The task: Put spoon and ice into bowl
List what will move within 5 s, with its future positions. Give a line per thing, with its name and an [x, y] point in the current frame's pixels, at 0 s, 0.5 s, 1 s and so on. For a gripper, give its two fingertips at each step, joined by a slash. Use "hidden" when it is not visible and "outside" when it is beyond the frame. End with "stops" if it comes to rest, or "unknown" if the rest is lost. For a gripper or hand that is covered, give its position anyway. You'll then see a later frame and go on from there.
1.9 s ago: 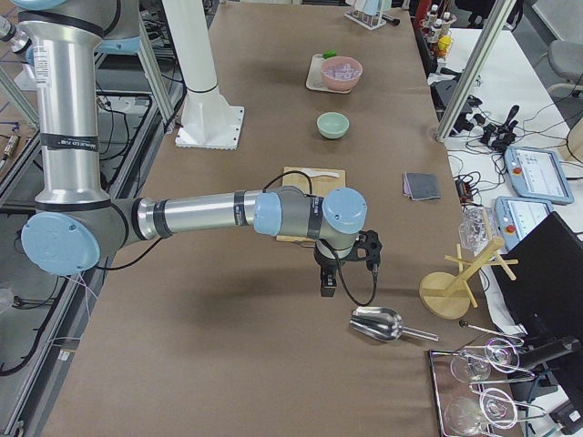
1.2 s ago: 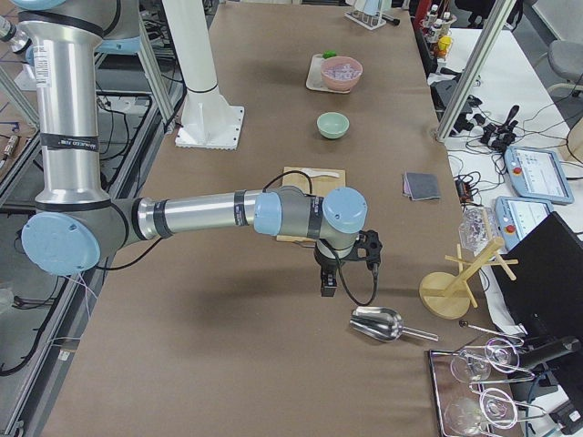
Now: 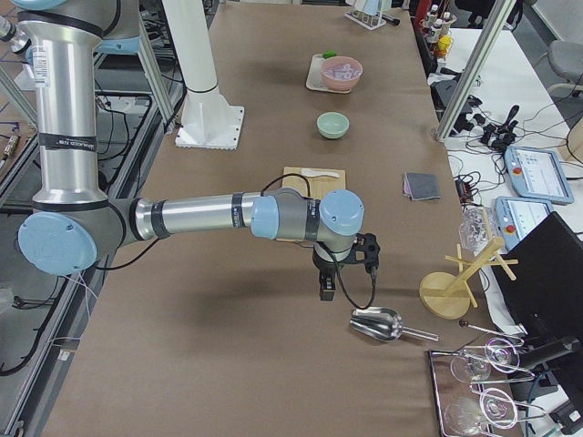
robot's left gripper: outside outside outside outside outside outside outside [347, 4]/[340, 11] [355, 22]/[349, 28] [355, 36]/[352, 43] [348, 57]/[345, 66]
robot's right gripper: [323, 262]/[324, 294] [323, 262]/[324, 294] [323, 262]/[324, 294] [323, 262]/[324, 294] [324, 259]/[325, 291] [324, 258]/[326, 290] [325, 257]/[327, 289] [328, 253]/[330, 285] [330, 244]/[333, 275] [328, 241]/[333, 272] [331, 231]/[334, 261]

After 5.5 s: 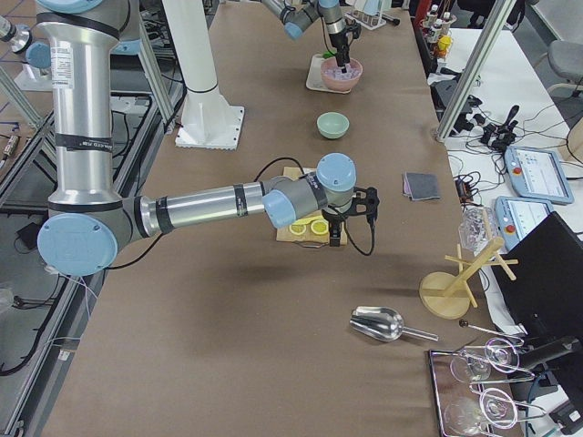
robot's right gripper: [336, 214]/[335, 242] [334, 209]/[334, 236] [333, 206]/[332, 233] [333, 203]/[332, 230] [333, 200]/[331, 226] [331, 199]/[330, 225] [332, 196]/[331, 222] [333, 190]/[331, 216] [334, 185]/[333, 210] [334, 183]/[333, 207] [333, 175]/[332, 199]

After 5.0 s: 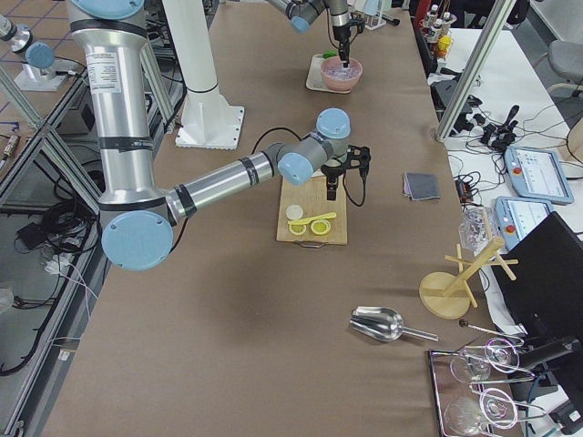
white spoon: [319, 174] [319, 174] [319, 174] [319, 174] [319, 174] [320, 172] [323, 169] [326, 162] [331, 153] [334, 143] [334, 133]
clear ice cube: [345, 66] [350, 63] [354, 61] [351, 77] [349, 82] [346, 86] [342, 93] [340, 96] hidden hidden hidden
robot's left gripper: [347, 65]/[346, 67] [354, 53]/[354, 55] [353, 64]/[354, 66] [351, 78]/[351, 80] [349, 80]/[350, 82] [347, 82]/[348, 85] [344, 86]/[345, 88] [336, 101]/[336, 103] [330, 108]/[330, 111] [331, 107]/[332, 112] [340, 92]/[340, 101]
robot's right gripper: [333, 174]/[332, 198] [326, 163]/[324, 184] [319, 154]/[317, 173] [327, 161]/[327, 178] [330, 167]/[330, 180] [325, 172]/[326, 180] [327, 172]/[327, 176] [335, 163]/[335, 166] [341, 151]/[341, 154] [342, 146]/[343, 150] [343, 141]/[343, 144]

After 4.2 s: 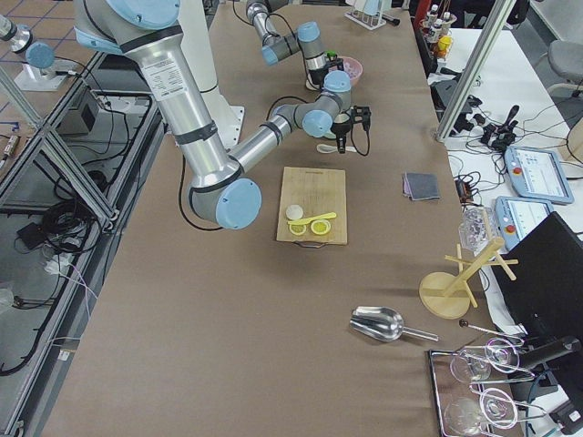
white spoon: [333, 148] [334, 138] [334, 128] [334, 118] [336, 123] [338, 127] stops
robot's left gripper: [330, 109]/[330, 112] [332, 103]/[332, 110] [352, 75]/[349, 85] [370, 27]/[362, 38] outside/[362, 10] outside/[358, 7] outside/[357, 8] outside/[352, 10] outside/[343, 10] outside/[332, 8] outside/[326, 4]
robot's right gripper: [342, 149]/[342, 152] [343, 145]/[343, 148] [344, 135]/[344, 139] [342, 121]/[342, 124] [343, 117]/[343, 120] [349, 122]/[349, 125] [347, 113]/[345, 123] [344, 105]/[344, 121] [352, 136]/[357, 155] [362, 187]/[368, 210] [346, 245]/[358, 274]

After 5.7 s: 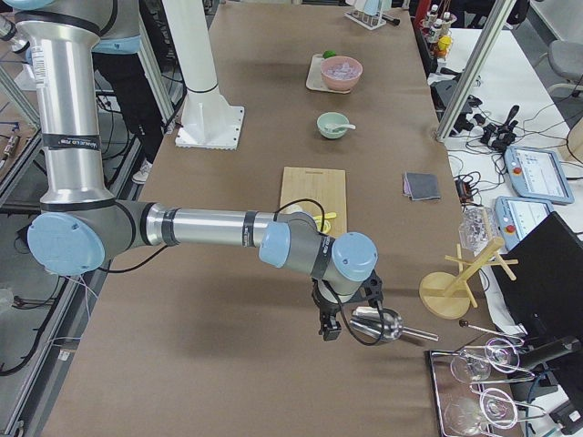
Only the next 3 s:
robot's right gripper: [316, 293]/[323, 327] [317, 299]/[324, 333] [327, 282]/[336, 314] [330, 269]/[338, 300] stops

